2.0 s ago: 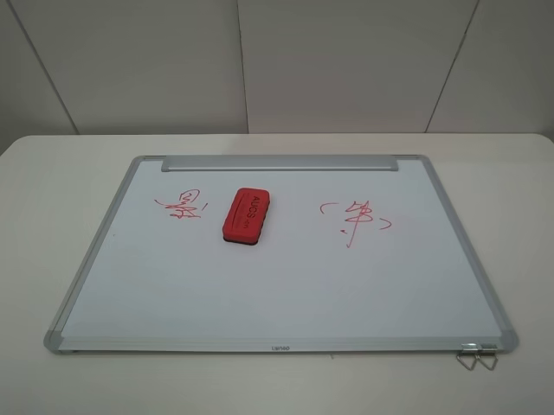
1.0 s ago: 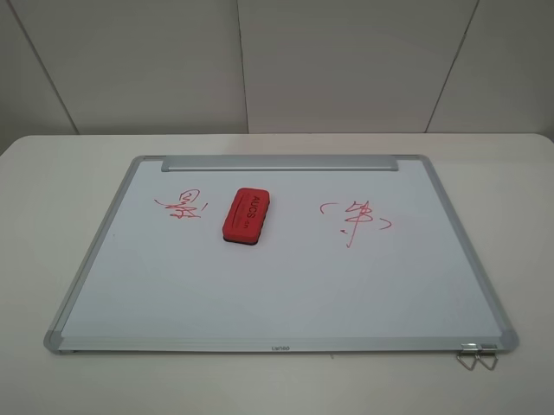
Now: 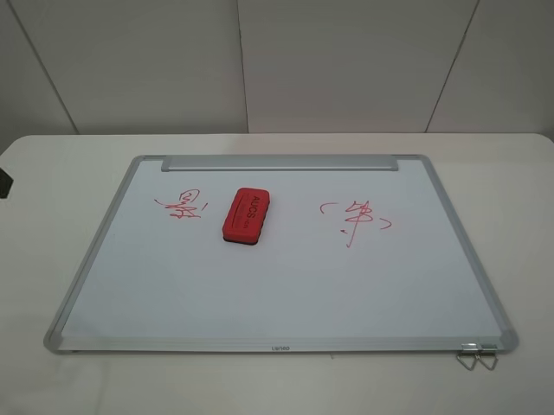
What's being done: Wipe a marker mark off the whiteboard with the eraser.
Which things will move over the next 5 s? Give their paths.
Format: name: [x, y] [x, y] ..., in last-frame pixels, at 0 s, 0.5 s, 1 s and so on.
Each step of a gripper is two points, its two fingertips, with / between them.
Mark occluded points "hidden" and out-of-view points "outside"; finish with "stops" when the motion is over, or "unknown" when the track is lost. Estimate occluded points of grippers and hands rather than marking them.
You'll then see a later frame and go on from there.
black robot gripper: outside [119, 161]/[163, 175] [182, 160]/[225, 176] [219, 162]/[266, 177] [222, 168]/[273, 180] [219, 171]/[273, 178] [211, 192]/[263, 196] [213, 203]/[264, 209] [216, 210]/[265, 218] [219, 217]/[267, 227] [218, 213]/[264, 225]

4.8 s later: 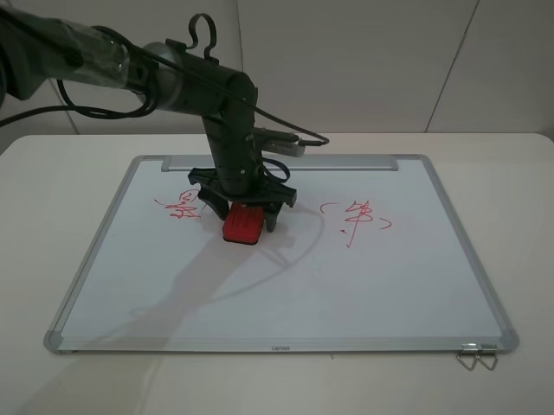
red whiteboard eraser: [247, 215] [236, 204] [224, 193] [186, 190] [143, 193] [169, 201] [194, 208] [216, 213] [211, 212] [172, 208] [157, 206]
black robot gripper: [222, 220]/[270, 232] [213, 207]/[257, 218] [203, 194]/[243, 205] [166, 191]/[204, 202] [123, 195]/[161, 205] [148, 201]/[185, 213] [173, 207]/[209, 220] [196, 212]/[231, 225] [190, 212]/[227, 223] [152, 209]/[190, 220] [137, 207]/[175, 218]

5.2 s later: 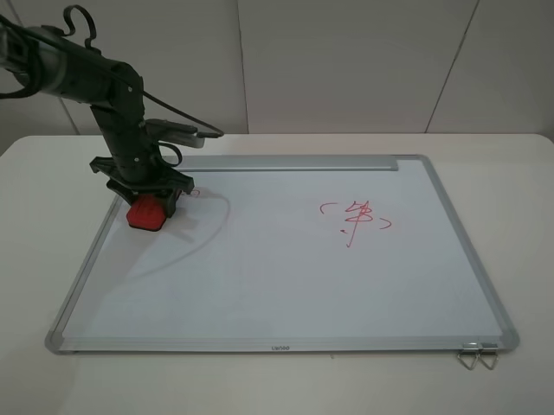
red whiteboard eraser: [151, 206] [212, 207] [199, 201] [159, 198] [185, 206] [204, 215] [194, 216] [157, 236] [122, 250] [110, 264] [106, 282]
black robot gripper: [132, 206]/[170, 217] [192, 207]/[229, 221] [177, 200]/[214, 213] [137, 201]/[174, 210] [162, 206]/[198, 220] [183, 212]/[218, 229] [172, 215]/[208, 230] [134, 236]/[173, 249] [99, 250]/[142, 260] [86, 267]/[131, 275] [80, 287]/[127, 294]

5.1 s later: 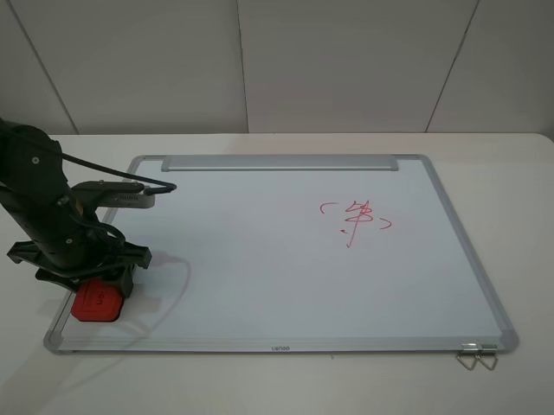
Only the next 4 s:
black robot gripper: [80, 290]/[126, 297] [75, 291]/[129, 297] [79, 278]/[128, 278] outside outside outside outside outside outside

